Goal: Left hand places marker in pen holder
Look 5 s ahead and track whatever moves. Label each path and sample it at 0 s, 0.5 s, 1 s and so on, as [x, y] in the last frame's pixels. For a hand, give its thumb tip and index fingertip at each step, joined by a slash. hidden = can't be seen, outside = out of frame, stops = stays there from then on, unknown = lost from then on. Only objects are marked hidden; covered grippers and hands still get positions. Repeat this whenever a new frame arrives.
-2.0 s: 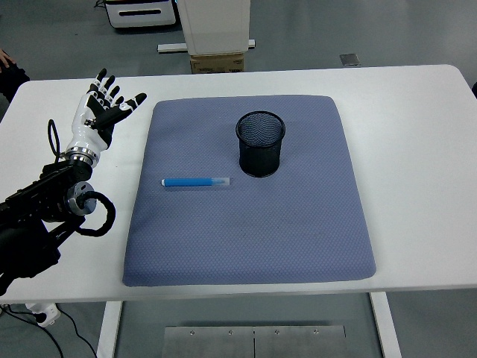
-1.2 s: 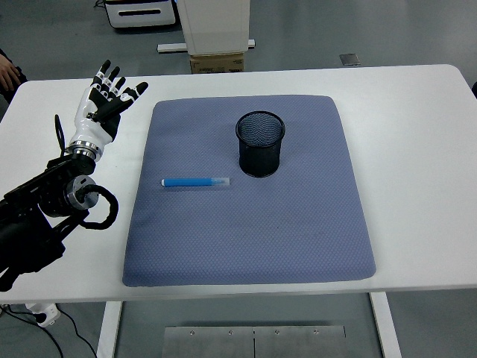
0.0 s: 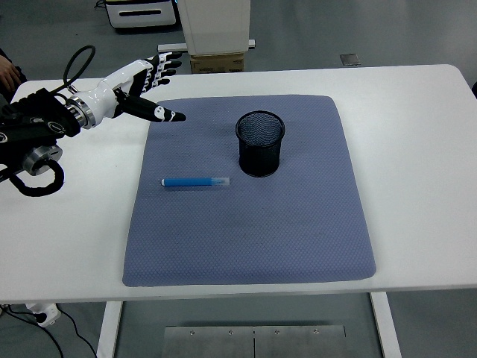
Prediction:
blue marker with translucent cap: [195, 182] [195, 182] [195, 182] [195, 182] [195, 182] [195, 184] [196, 183] [196, 184] [195, 184] [199, 179] [200, 166]
black and white robot hand: [185, 118]/[181, 54] [182, 177]/[206, 117] [192, 193]/[223, 137] [196, 203]/[230, 154] [199, 201]/[228, 169] [204, 193]/[223, 179] [207, 190]/[221, 184] [207, 192]/[221, 186] [206, 195]/[223, 186] [204, 190]/[218, 187] [206, 178]/[219, 173]

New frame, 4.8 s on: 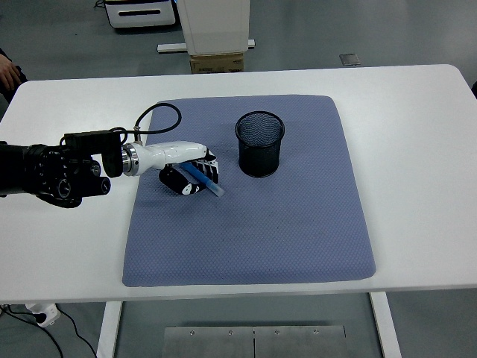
blue marker with translucent cap: [199, 175] [201, 156] [207, 128] [216, 103] [239, 89] [260, 86] [274, 93] [279, 96] [280, 103] [272, 124] [265, 139]
black and white robot hand: [205, 186]/[218, 182] [208, 168]/[221, 162] [215, 139]/[227, 132] [225, 112]/[237, 104] [249, 98]/[260, 87] [270, 93]/[280, 79] [283, 99]/[291, 83] [287, 102]/[294, 85] [288, 106]/[294, 88] [293, 103]/[287, 57] [251, 88]/[227, 29]

